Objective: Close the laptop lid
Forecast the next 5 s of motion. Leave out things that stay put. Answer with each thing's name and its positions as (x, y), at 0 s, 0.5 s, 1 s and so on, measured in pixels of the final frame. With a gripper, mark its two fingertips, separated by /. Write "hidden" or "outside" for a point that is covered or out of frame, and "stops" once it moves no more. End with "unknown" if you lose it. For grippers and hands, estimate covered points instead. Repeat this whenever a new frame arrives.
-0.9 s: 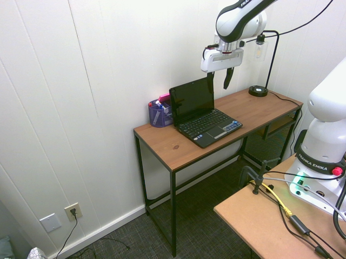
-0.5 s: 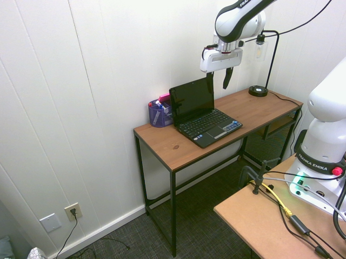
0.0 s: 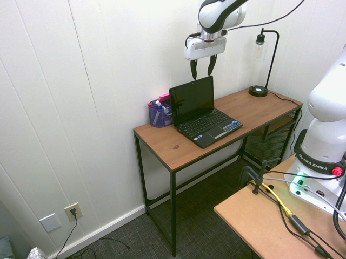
black laptop: (202, 113) (202, 113) (202, 113) (202, 113) (202, 113) (202, 113) (203, 113) (206, 116) (207, 120) (208, 124) (209, 127)
robot gripper: (195, 79)/(209, 75) (182, 78)/(196, 74) (183, 80)/(193, 77) (186, 82)/(191, 81) (188, 84)/(190, 84) (191, 85)/(192, 85) (196, 90)/(198, 89) (207, 95)/(208, 95) (215, 104)/(216, 103) (221, 113)/(223, 112) (227, 120)/(229, 120)

